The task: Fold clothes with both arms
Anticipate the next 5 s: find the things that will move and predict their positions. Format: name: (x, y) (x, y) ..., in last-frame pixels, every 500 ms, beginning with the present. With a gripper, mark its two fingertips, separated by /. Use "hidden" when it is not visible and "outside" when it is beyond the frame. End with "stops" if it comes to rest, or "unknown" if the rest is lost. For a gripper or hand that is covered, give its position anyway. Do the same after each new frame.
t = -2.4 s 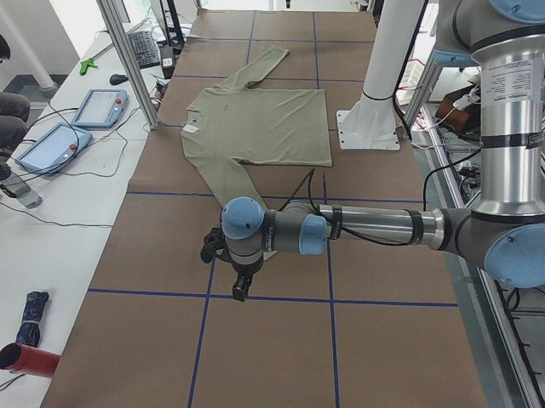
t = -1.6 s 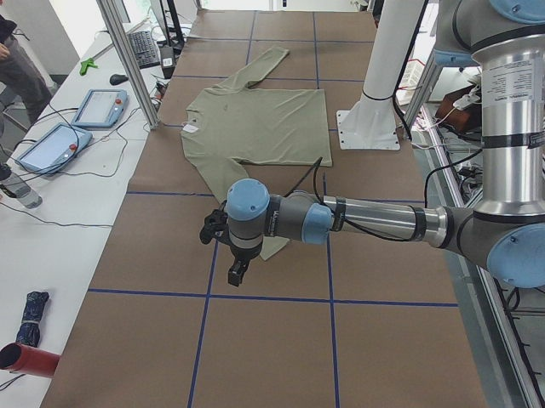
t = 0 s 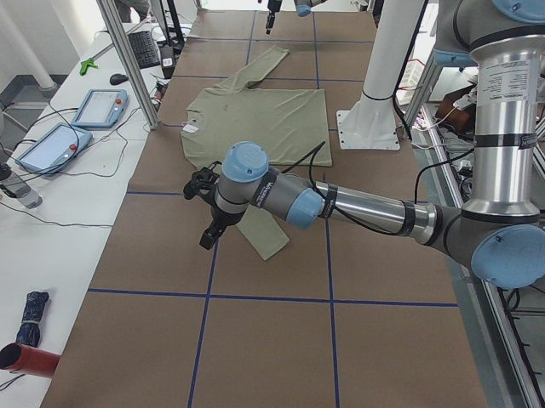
robot's right gripper: (268, 36)/(267, 31) (271, 47)/(271, 43) (273, 50)/(273, 46) (274, 51)/(273, 47) (273, 51)/(273, 49) (272, 49)/(272, 49) (268, 42)/(268, 41) (253, 37)/(253, 37) (229, 66)/(229, 66) (222, 113)/(222, 112) (227, 132)/(227, 131)

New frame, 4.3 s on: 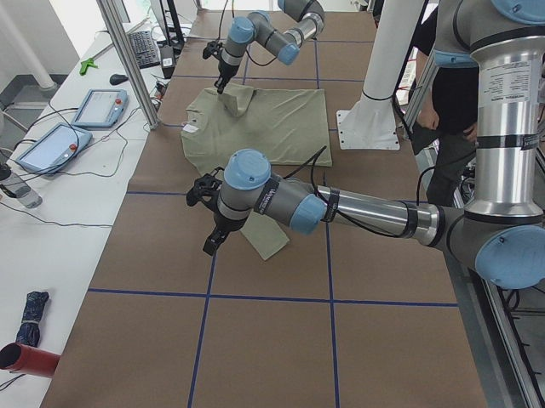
robot's left gripper: (212, 250)/(231, 226) (212, 251)/(231, 227) (212, 252)/(231, 228) (203, 244)/(222, 220) (191, 231)/(212, 210) (224, 233)/(242, 213) (256, 241)/(271, 223) (273, 242)/(287, 225) (278, 244)/(290, 229) (282, 242)/(288, 234) (284, 240)/(287, 237)
robot's right gripper: (220, 91)/(221, 90) (226, 125)/(226, 125) (226, 133)/(227, 133) (215, 129)/(222, 121) (203, 85)/(211, 73) (220, 34)/(221, 25) (244, 7)/(241, 0) (256, 3)/outside stops

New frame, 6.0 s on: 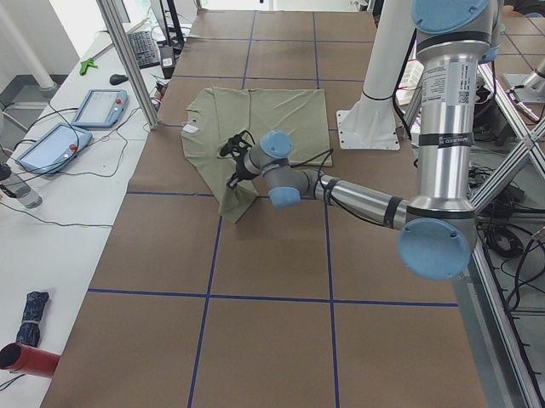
olive green long-sleeve shirt: (252, 136) (253, 131) (254, 128) stops
robot's left gripper: (230, 181)/(230, 181) (204, 123)/(204, 123) (212, 87)/(212, 86) (234, 85)/(235, 84) (250, 91)/(250, 91) (260, 87)/(260, 86) (256, 85)/(264, 73) (245, 95)/(255, 82) (226, 113)/(241, 100) (213, 130)/(231, 118) (212, 134)/(231, 122)
robot's right gripper: (262, 6)/outside (262, 6)/outside (262, 5)/outside (262, 4)/outside (262, 4)/outside (262, 4)/outside (260, 3)/outside (252, 15)/(251, 8) (244, 63)/(244, 52) (243, 103)/(245, 91) (246, 116)/(247, 105)

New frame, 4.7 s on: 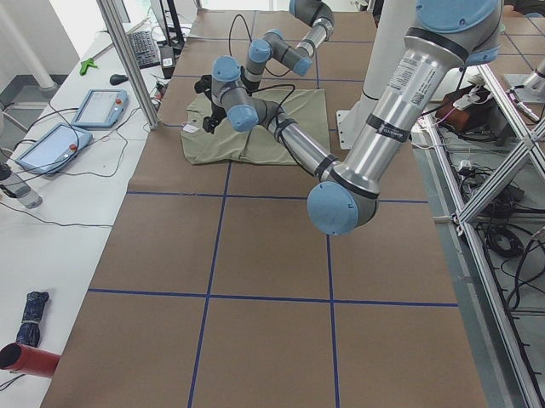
robot's right gripper: (244, 111)/(246, 99) (247, 117)/(247, 107) (250, 119)/(249, 109) (250, 118)/(250, 110) (251, 118)/(250, 109) (252, 115)/(251, 108) (252, 110)/(252, 110) (251, 110)/(251, 107) (251, 113)/(251, 104) (252, 114)/(254, 107) (255, 116)/(256, 110)

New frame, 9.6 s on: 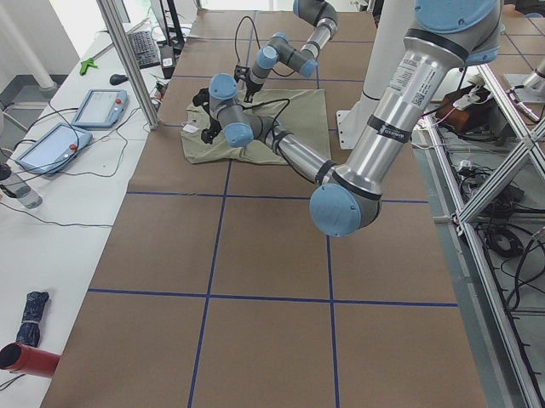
robot's left gripper: (211, 142)/(228, 130) (211, 142)/(228, 130) (211, 143)/(228, 131) (211, 144)/(228, 131) (211, 143)/(228, 131) (210, 143)/(228, 130) (210, 142)/(228, 130) (212, 139)/(228, 125) (246, 145)/(256, 127) (283, 149)/(285, 130) (310, 160)/(309, 144)
robot's right gripper: (246, 103)/(246, 103) (241, 110)/(242, 104) (242, 113)/(242, 106) (242, 109)/(242, 108) (241, 98)/(241, 98) (242, 90)/(242, 90) (240, 89)/(240, 87) (241, 96)/(240, 85) (263, 86)/(264, 78) (292, 84)/(296, 80) (304, 79)/(309, 76)

